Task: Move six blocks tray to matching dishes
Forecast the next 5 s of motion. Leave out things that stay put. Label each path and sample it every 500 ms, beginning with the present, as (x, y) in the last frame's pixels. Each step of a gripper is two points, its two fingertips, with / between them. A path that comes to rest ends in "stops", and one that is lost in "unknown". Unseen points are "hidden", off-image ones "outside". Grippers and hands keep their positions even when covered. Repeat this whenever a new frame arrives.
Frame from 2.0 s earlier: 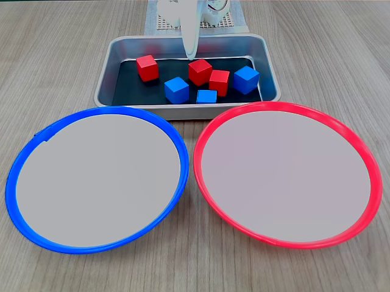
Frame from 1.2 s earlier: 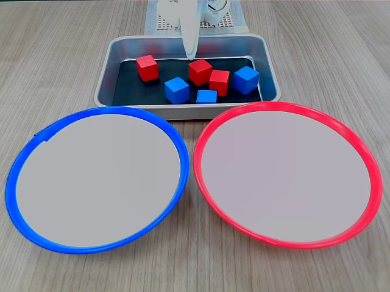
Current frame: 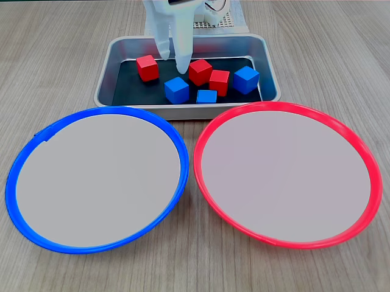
blue cube: (177, 91) (178, 69) (169, 37) (116, 132) (102, 215) (102, 215) (102, 215) (102, 215) (104, 213) stops
blue cube: (207, 100) (207, 100) (207, 100) (207, 100) (206, 100) (201, 99) (197, 99) (147, 93) (113, 155) (108, 184) (108, 184)
white robot gripper: (165, 59)/(182, 73) (166, 55)/(184, 67) (159, 36)/(175, 47) (120, 98)/(126, 111) (162, 70)/(170, 72) (172, 84)/(187, 86) (182, 99)/(204, 100) (140, 91)/(153, 99) (109, 106)/(103, 128) (121, 76)/(126, 85) (136, 55)/(147, 70)

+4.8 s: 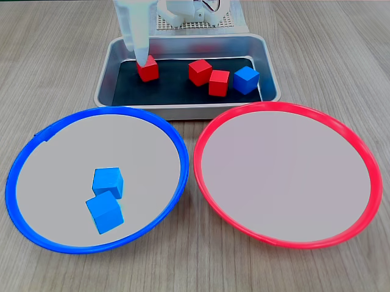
red cube: (147, 68) (148, 67) (257, 96) (310, 195) (307, 195) (306, 195) (306, 195) (306, 195) (306, 196) (307, 200) (307, 200)
red cube: (200, 72) (200, 72) (200, 72) (200, 72) (200, 72) (200, 72) (205, 54) (243, 92) (279, 167) (260, 183) (260, 183)
white robot gripper: (130, 50)/(142, 66) (143, 62)/(155, 75) (252, 92)/(270, 106) (259, 120)/(277, 126) (202, 76)/(231, 76) (182, 66)/(216, 59) (192, 54)/(219, 48) (228, 76)/(261, 80) (259, 112)/(292, 123) (227, 74)/(228, 86) (212, 50)/(202, 73)

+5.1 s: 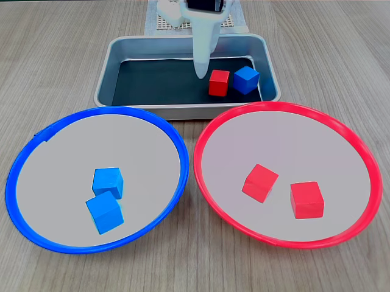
blue cube: (246, 80) (246, 80) (246, 80) (246, 80) (246, 80) (246, 80) (246, 80) (236, 73) (194, 43) (75, 112) (104, 167)
red cube: (307, 200) (307, 200) (307, 200) (307, 200) (305, 201) (299, 203) stops
red cube: (219, 83) (223, 83) (223, 83) (267, 109) (291, 137) (285, 167) (282, 179) stops
white robot gripper: (211, 53)/(201, 78) (217, 69)/(211, 91) (222, 75)/(219, 89) (259, 102)/(267, 115) (267, 102)/(283, 116) (231, 63)/(250, 79) (225, 62)/(247, 79) (222, 64)/(241, 80) (185, 36)/(199, 48) (75, 103)/(69, 114) (124, 40)/(122, 36)

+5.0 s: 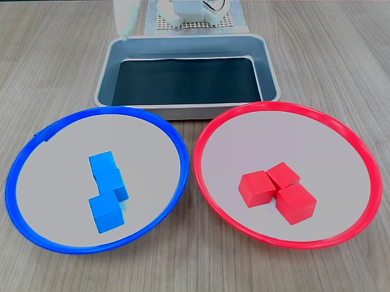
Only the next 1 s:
white robot gripper: (124, 40)/(122, 36) (156, 49)/(154, 45) (187, 58)/(187, 54)

